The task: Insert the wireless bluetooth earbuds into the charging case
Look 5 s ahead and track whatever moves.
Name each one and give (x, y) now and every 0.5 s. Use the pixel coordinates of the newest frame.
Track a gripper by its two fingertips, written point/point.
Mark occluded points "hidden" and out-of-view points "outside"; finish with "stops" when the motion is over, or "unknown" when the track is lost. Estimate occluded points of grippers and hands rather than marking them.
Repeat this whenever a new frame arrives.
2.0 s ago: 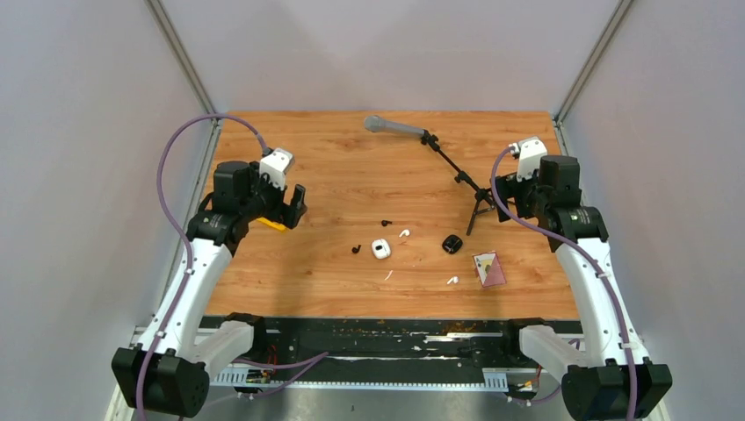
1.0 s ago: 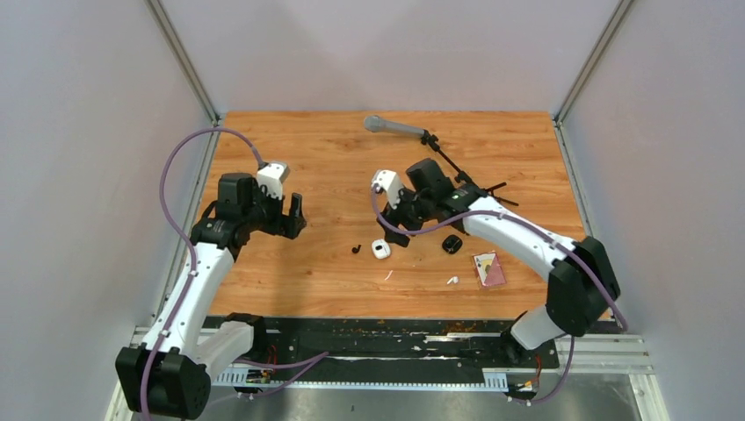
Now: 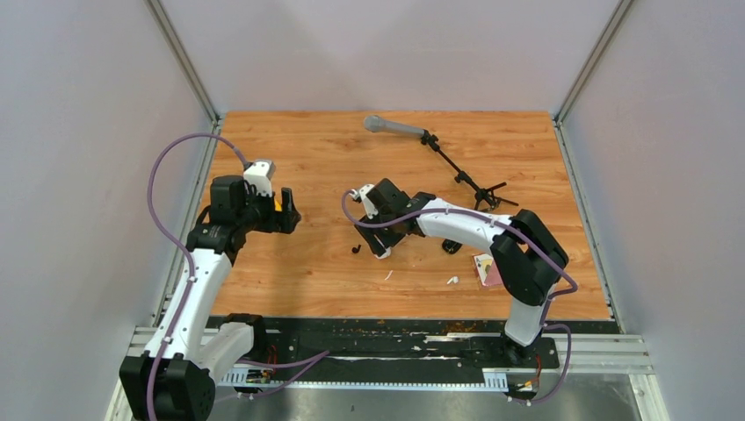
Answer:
white charging case: (381, 248) hidden hidden hidden (382, 183) (383, 176) (378, 173) (374, 170) stops
robot's left gripper: (272, 212)/(299, 216) (273, 214)/(300, 217) (275, 214)/(301, 217) (275, 214)/(302, 216) (290, 211)/(314, 215) (341, 159)/(354, 176) (372, 168)/(380, 186) (378, 165)/(383, 180) (382, 161)/(386, 177) (384, 165)/(387, 175) (385, 172)/(386, 178)
robot's right gripper: (374, 251)/(389, 238) (372, 253)/(388, 239) (376, 259)/(390, 243) (378, 258)/(385, 247) (378, 234)/(383, 218) (386, 183)/(389, 165) (383, 180)/(384, 163) (379, 179)/(380, 164) (379, 176)/(380, 161) (380, 170)/(382, 156) (389, 192)/(391, 157)

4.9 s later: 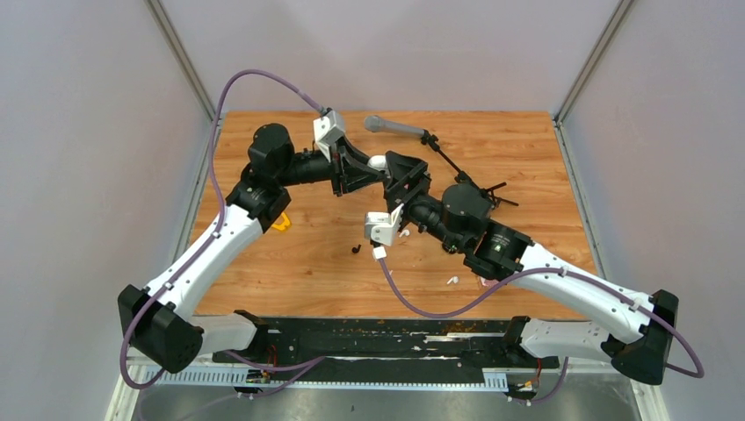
white charging case: (377, 163) (377, 178) (377, 181) (378, 181) stops
robot's left gripper: (385, 170)/(387, 175) (382, 190)/(384, 196) (383, 184)/(384, 191) (385, 185)/(386, 192) (387, 189)/(387, 195) stops
robot's right gripper: (383, 179)/(385, 156) (409, 185)/(415, 149) (400, 200)/(401, 173) (388, 190)/(387, 169) (386, 190)/(385, 187) (392, 193)/(392, 186) stops

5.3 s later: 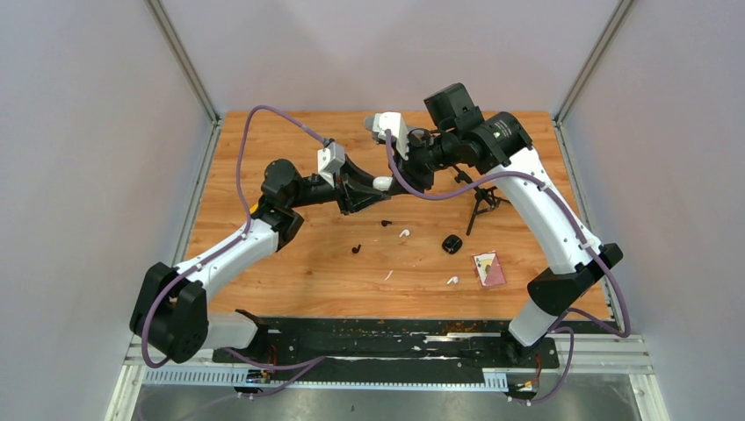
white charging case: (383, 183) (383, 183) (383, 185) (384, 188) (387, 188) (380, 177) (362, 160) (359, 159) (359, 155) (355, 149) (354, 147)
robot's left gripper: (390, 187)/(391, 195) (390, 186)/(392, 195) (391, 188)/(392, 196) (391, 190)/(392, 198) (392, 192)/(392, 200) (387, 187)/(389, 194) (365, 168)/(367, 174) (363, 167)/(365, 173) (363, 164)/(365, 170) (357, 154)/(360, 159) (357, 154)/(360, 159)
robot's right gripper: (390, 191)/(391, 183) (389, 191)/(390, 183) (388, 196)/(391, 178) (389, 192)/(392, 176) (385, 184)/(389, 169) (407, 160)/(413, 145) (453, 228)/(457, 222) (461, 251)/(465, 245) (449, 261)/(456, 259) (451, 288)/(461, 287) (449, 281)/(458, 281)

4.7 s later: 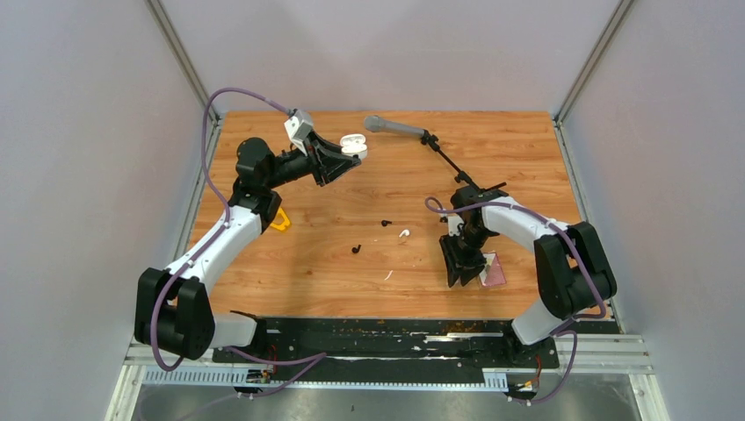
white charging case: (354, 147) (354, 147) (354, 146) (353, 145) (357, 150) (362, 155) (367, 153) (371, 153) (369, 156) stops
robot's left gripper: (357, 154)/(360, 159) (357, 154)/(360, 159) (357, 155)/(360, 159) (356, 154)/(359, 159) (356, 162)/(359, 167) (366, 162)/(369, 167) (383, 160)/(386, 165) (383, 161)/(386, 167) (374, 166)/(378, 172) stops
robot's right gripper: (450, 285)/(460, 284) (450, 282)/(459, 281) (452, 282)/(459, 282) (452, 282)/(457, 282) (449, 255)/(453, 254) (417, 164)/(419, 159) (394, 137)/(395, 131) (385, 144)/(386, 137) (371, 157)/(371, 152) (367, 160)/(366, 155) (363, 161)/(363, 156)

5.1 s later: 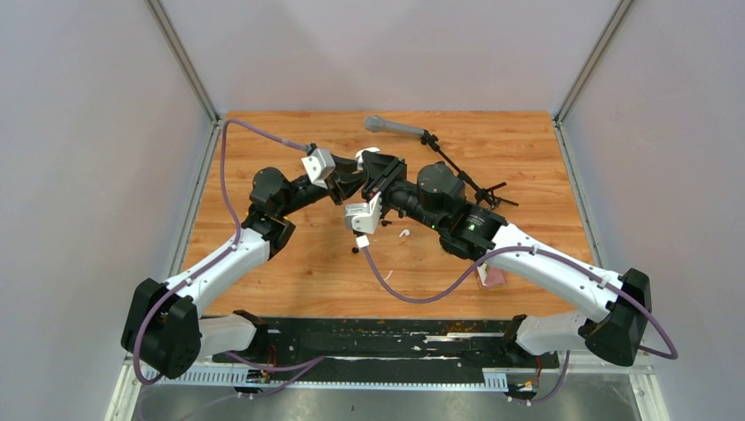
white charging case: (367, 158) (367, 159) (366, 159) (365, 159) (366, 159) (368, 163) (369, 175) (364, 203) hidden (348, 206) (314, 178)
white earbud: hidden hidden hidden hidden (368, 163) (369, 166) (369, 179) (365, 206) (371, 236) (367, 247) (365, 247)
robot's left gripper: (372, 165)/(376, 172) (372, 166)/(376, 174) (372, 166)/(375, 173) (371, 165)/(375, 172) (370, 165)/(374, 173) (372, 167)/(376, 174) (372, 181)/(376, 188) (365, 206)/(367, 213) (357, 236)/(358, 243) (348, 216)/(351, 223) (312, 184)/(318, 188)
robot's right gripper: (362, 160)/(362, 155) (365, 158)/(365, 153) (365, 160)/(365, 155) (364, 159)/(363, 154) (375, 162)/(374, 145) (393, 162)/(395, 140) (390, 183)/(391, 174) (406, 197)/(408, 192) (421, 218)/(425, 213) (423, 226)/(427, 221) (387, 242)/(388, 232)

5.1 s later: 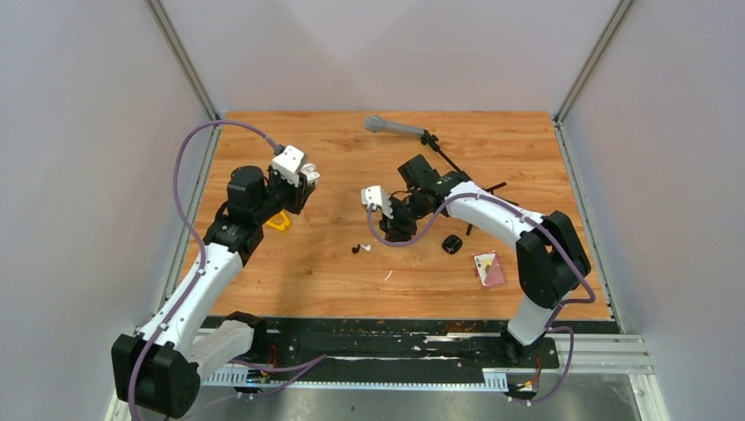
white charging case: (309, 173) (304, 169) (303, 169) (307, 172) (313, 176) (332, 182) (360, 190) (370, 188) (368, 182) stops
white earbud: (365, 247) hidden hidden hidden hidden hidden (367, 185) (368, 182) (371, 177) hidden hidden
robot's left gripper: (309, 182)/(315, 186) (303, 176)/(309, 180) (305, 177)/(311, 181) (306, 179)/(313, 183) (308, 178)/(314, 182) (333, 189)/(337, 194) (369, 203)/(371, 210) (372, 191)/(375, 197) (369, 188)/(373, 193) stops
robot's right gripper: (385, 243)/(384, 232) (374, 256)/(368, 246) (370, 252)/(365, 245) (368, 252)/(366, 248) (372, 249)/(371, 245) (378, 202)/(378, 200) (369, 184)/(369, 184) (368, 178)/(368, 177) (373, 176)/(377, 173) (366, 179)/(377, 171) (366, 182)/(376, 176)

